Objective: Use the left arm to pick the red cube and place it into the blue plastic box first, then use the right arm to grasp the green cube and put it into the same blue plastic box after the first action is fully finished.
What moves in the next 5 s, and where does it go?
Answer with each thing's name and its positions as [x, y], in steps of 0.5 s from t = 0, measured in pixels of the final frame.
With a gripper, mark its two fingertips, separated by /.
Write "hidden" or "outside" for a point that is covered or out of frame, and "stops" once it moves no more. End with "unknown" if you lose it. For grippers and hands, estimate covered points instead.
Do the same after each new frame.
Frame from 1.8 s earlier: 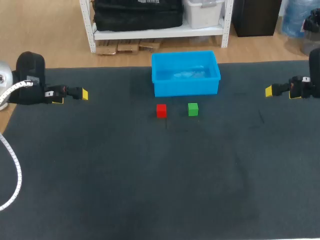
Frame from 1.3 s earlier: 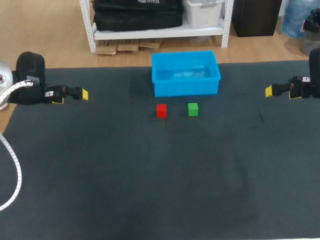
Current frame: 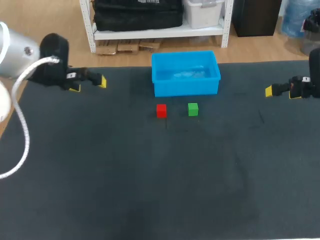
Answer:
robot's left gripper: [79, 89]/[102, 86] [100, 84]/[126, 80] [112, 81]/[139, 80] [118, 78]/[146, 78] [126, 80]/[155, 80] [134, 86]/[163, 85] [136, 91]/[165, 92] [142, 97]/[170, 98] [142, 100]/[169, 101] [143, 101]/[170, 102] [146, 105]/[172, 107]

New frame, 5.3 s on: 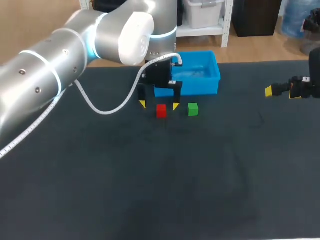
red cube: [162, 111] [162, 111] [162, 111] [162, 111] [162, 111] [162, 111] [160, 111] [159, 107] [157, 100] [155, 93] [153, 86]
robot's left gripper: [146, 106]/[172, 108] [147, 109]/[173, 112] [143, 112]/[170, 113] [145, 113]/[171, 113] [147, 114]/[173, 114] [149, 115]/[169, 115] [154, 115]/[163, 115] [154, 111]/[163, 111] [152, 107]/[161, 107] [149, 100]/[159, 100] [147, 90]/[156, 90]

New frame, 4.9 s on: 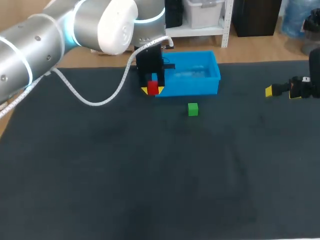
red cube: [153, 88] [153, 77] [153, 66] [155, 53] [160, 45] [163, 39] [166, 35] [169, 35] [170, 37] [174, 61] [178, 80]
robot's left gripper: [147, 93]/[157, 93] [148, 83]/[157, 82] [147, 71]/[157, 70] [150, 57]/[159, 56] [156, 50]/[165, 50] [159, 42]/[168, 42] [162, 38]/[171, 39] [165, 38]/[174, 39] [166, 41]/[174, 42] [165, 44]/[175, 45] [158, 42]/[183, 44]

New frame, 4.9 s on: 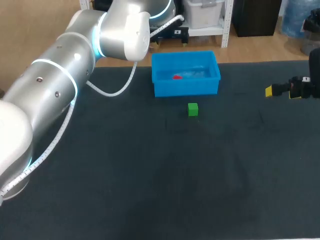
robot's left gripper: [158, 43]/[182, 44] [158, 41]/[183, 42] [154, 43]/[179, 44] [146, 44]/[171, 44] [138, 47]/[164, 46] [130, 54]/[155, 54] [125, 58]/[150, 58] [122, 62]/[145, 63] [116, 67]/[138, 70] [112, 71]/[132, 75] [109, 73]/[127, 78]

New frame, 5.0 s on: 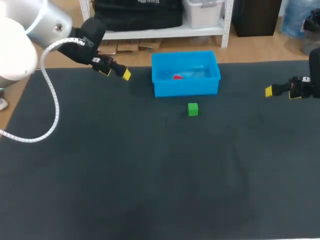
robot's right gripper: [266, 95]/[289, 96] [266, 95]/[289, 96] [266, 95]/[289, 96] [266, 95]/[289, 96] [263, 91]/[286, 92] [247, 90]/[271, 91] [224, 95]/[250, 96] [213, 97]/[239, 96] [202, 97]/[228, 95] [198, 102]/[224, 100] [196, 100]/[223, 97]

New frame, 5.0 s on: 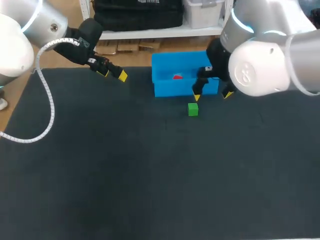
robot's right gripper: [196, 100]/[223, 97] [188, 99]/[215, 97] [183, 99]/[210, 98] [182, 104]/[208, 102] [179, 108]/[205, 105] [178, 107]/[204, 104] [179, 109]/[205, 106] [179, 112]/[205, 111] [179, 116]/[204, 114] [181, 116]/[202, 114] [188, 115]/[196, 114]

